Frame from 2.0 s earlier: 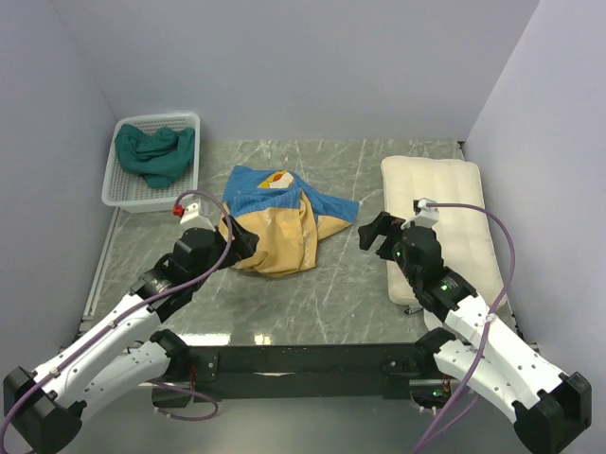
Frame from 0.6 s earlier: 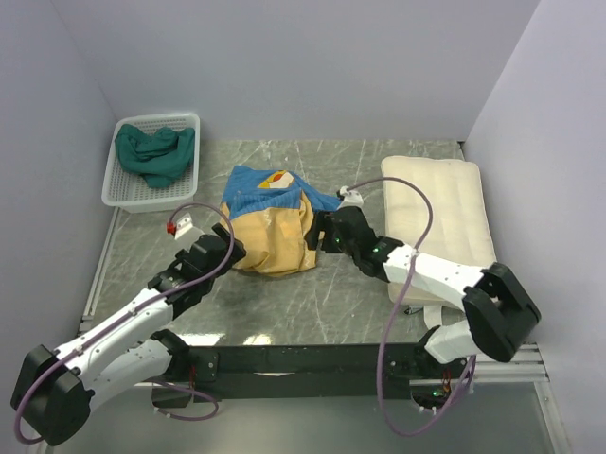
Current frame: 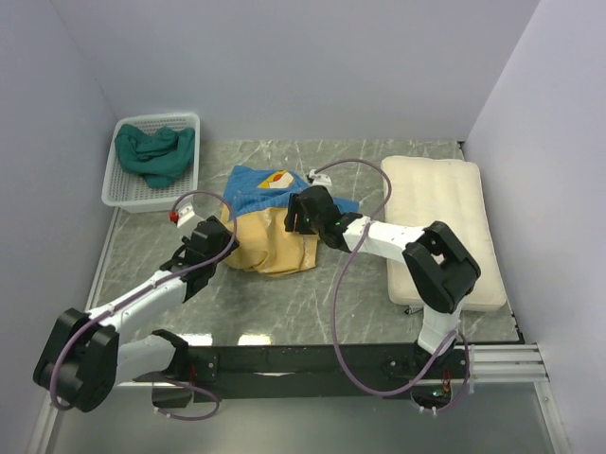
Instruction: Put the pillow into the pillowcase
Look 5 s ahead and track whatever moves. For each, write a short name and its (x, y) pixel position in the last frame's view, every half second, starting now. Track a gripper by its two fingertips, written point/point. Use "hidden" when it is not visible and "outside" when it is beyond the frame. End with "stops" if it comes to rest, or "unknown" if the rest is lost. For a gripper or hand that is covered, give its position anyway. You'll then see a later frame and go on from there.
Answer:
yellow and blue pillowcase: (280, 219) (281, 217) (285, 200) (250, 180) (281, 268) (287, 273) (285, 273) (282, 272) (275, 270) stops
robot's left gripper: (218, 244)/(232, 234) (230, 237)/(230, 237) (216, 177)/(216, 177) (184, 98)/(184, 98) (223, 177)/(250, 164) (188, 260)/(204, 234) (192, 267)/(203, 244) (197, 249)/(197, 249) (182, 187)/(182, 187) (171, 192)/(183, 175) (183, 250)/(201, 228)
robot's right gripper: (286, 221)/(305, 222) (293, 223)/(293, 223) (323, 154)/(323, 154) (342, 114)/(342, 114) (360, 157)/(373, 159) (335, 160)/(362, 161) (311, 179)/(335, 176) (308, 181)/(332, 178) (319, 194)/(343, 193) (321, 191)/(347, 192) (322, 190)/(349, 191)

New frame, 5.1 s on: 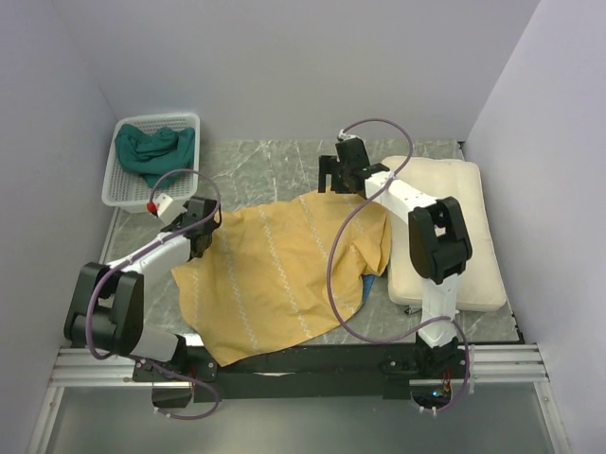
yellow and blue pillowcase: (276, 270) (278, 265) (239, 236) (215, 226) (209, 223) (209, 223) (209, 223) (209, 223) (206, 219) (215, 224) (218, 229)
robot's left gripper: (189, 243)/(203, 225) (193, 212)/(193, 212) (141, 161)/(141, 161) (147, 157)/(168, 137) (261, 216)/(283, 215) (285, 243)/(297, 244) (287, 251)/(299, 253) (294, 260)/(294, 260) (297, 235)/(297, 235) (285, 280)/(285, 280) (275, 301)/(282, 303)
robot's right gripper: (322, 188)/(349, 188) (329, 190)/(356, 190) (327, 202)/(353, 204) (307, 226)/(331, 227) (344, 207)/(365, 213) (326, 221)/(345, 227) (309, 220)/(327, 225) (317, 222)/(319, 222) (325, 201)/(325, 202) (340, 235)/(341, 235) (358, 192)/(388, 199)

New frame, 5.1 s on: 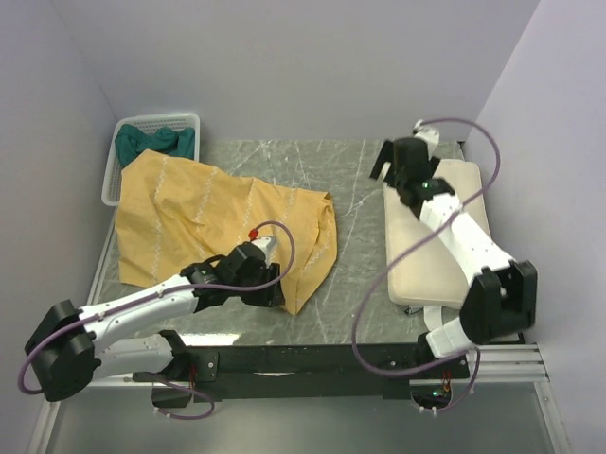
cream pillow: (440, 232) (439, 231) (430, 225) (404, 218) (415, 265) (412, 268) (412, 273) (413, 272) (423, 267) (427, 265) (422, 267)
robot's left gripper: (270, 299)/(284, 301) (258, 257)/(286, 255) (268, 240)/(285, 236) (300, 246)/(318, 243) (293, 230)/(315, 223) (293, 233)/(314, 228) (285, 237)/(304, 233) (282, 240)/(303, 236) (295, 242)/(316, 244) (289, 242)/(307, 245) (295, 238)/(297, 239)
robot's right gripper: (379, 170)/(409, 181) (384, 184)/(409, 189) (390, 174)/(390, 174) (363, 176)/(363, 176) (361, 253)/(361, 253) (353, 221)/(376, 226) (341, 216)/(366, 224) (357, 224)/(357, 224) (387, 208)/(387, 208) (386, 209)/(386, 209) (381, 216)/(381, 216)

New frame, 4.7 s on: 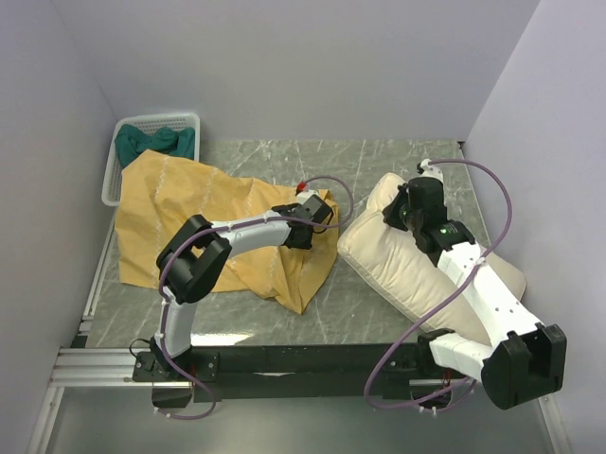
cream pillow: (427, 265) (416, 269) (387, 278) (377, 270) (365, 261) (371, 259) (373, 266) (356, 256) (364, 243) (366, 241) (369, 239)
robot's left gripper: (291, 241)/(300, 243) (291, 228)/(291, 228) (290, 222)/(291, 222) (292, 227)/(293, 227) (280, 228)/(282, 228) (271, 215)/(274, 215) (267, 207)/(269, 207) (278, 219)/(279, 219) (285, 240)/(286, 241) (266, 239)/(283, 242) (259, 244)/(277, 243)
robot's right gripper: (386, 211)/(386, 211) (361, 228)/(361, 228) (323, 255)/(323, 255) (311, 225)/(311, 225) (301, 223)/(301, 223) (310, 237)/(310, 237) (305, 256)/(305, 256) (293, 243)/(293, 243) (296, 211)/(296, 211) (301, 207)/(301, 207) (301, 207)/(301, 207)

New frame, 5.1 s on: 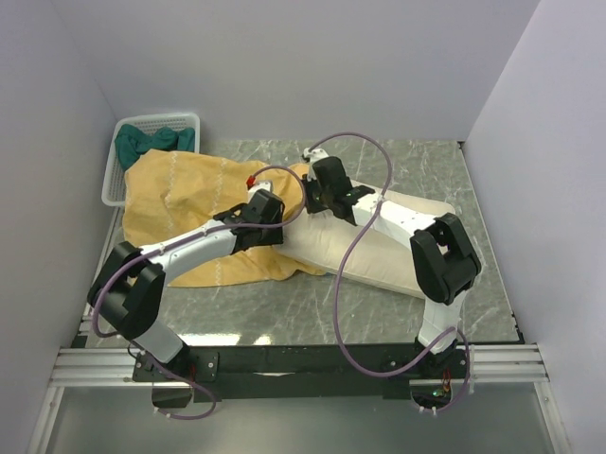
cream pillow: (369, 238) (366, 238) (365, 238) (365, 238) (365, 238) (365, 237) (368, 234) (371, 234) (372, 234) (369, 231) (363, 227)
robot's left gripper: (260, 237)/(278, 236) (269, 218)/(284, 217) (274, 222)/(282, 222) (262, 228)/(280, 226) (257, 242)/(271, 240) (273, 241)/(274, 240) (273, 237)/(273, 237) (303, 235)/(303, 235) (305, 230)/(305, 230) (307, 237)/(307, 237) (320, 239)/(320, 239)
robot's right gripper: (304, 203)/(304, 203) (302, 206)/(302, 206) (301, 207)/(301, 207) (301, 207)/(301, 207) (301, 208)/(301, 208) (302, 208)/(302, 208) (311, 198)/(311, 198) (306, 192)/(318, 194) (382, 199)/(407, 213) (427, 227)/(450, 248) (417, 223)/(417, 223)

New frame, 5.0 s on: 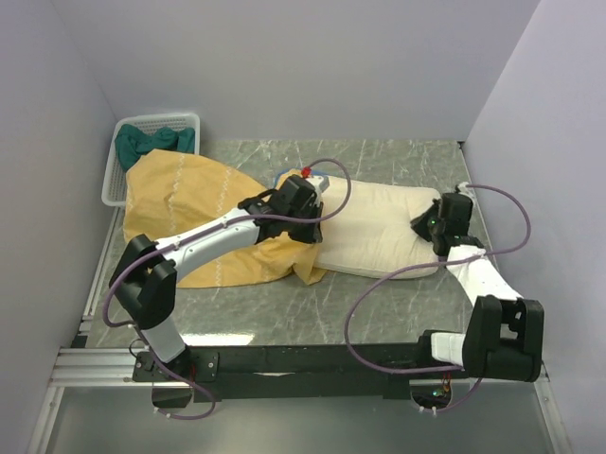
yellow and blue pillowcase: (217, 223) (216, 235) (217, 246) (218, 248) (224, 246) (231, 249) (234, 255) (233, 256) (233, 256) (236, 260) (254, 276)
cream pillow: (363, 227) (350, 237) (345, 248) (344, 250) (352, 234) (358, 243) (357, 255) (357, 253) (357, 253) (359, 252) (367, 252)
robot's left gripper: (321, 240)/(321, 240) (286, 228)/(309, 232) (278, 207)/(297, 213) (283, 209)/(283, 209) (310, 170)/(310, 170) (355, 167)/(355, 167) (321, 191)/(347, 200) (305, 303)/(328, 317) (319, 319)/(340, 329) (312, 308)/(316, 310) (377, 289)/(377, 289)
robot's right gripper: (413, 222)/(413, 222) (389, 238)/(389, 238) (390, 235)/(390, 235) (389, 235)/(389, 235) (387, 215)/(387, 215) (400, 208)/(400, 208) (399, 232)/(399, 232) (400, 231)/(400, 231) (400, 232)/(400, 232) (400, 231)/(400, 231) (408, 223)/(408, 223)

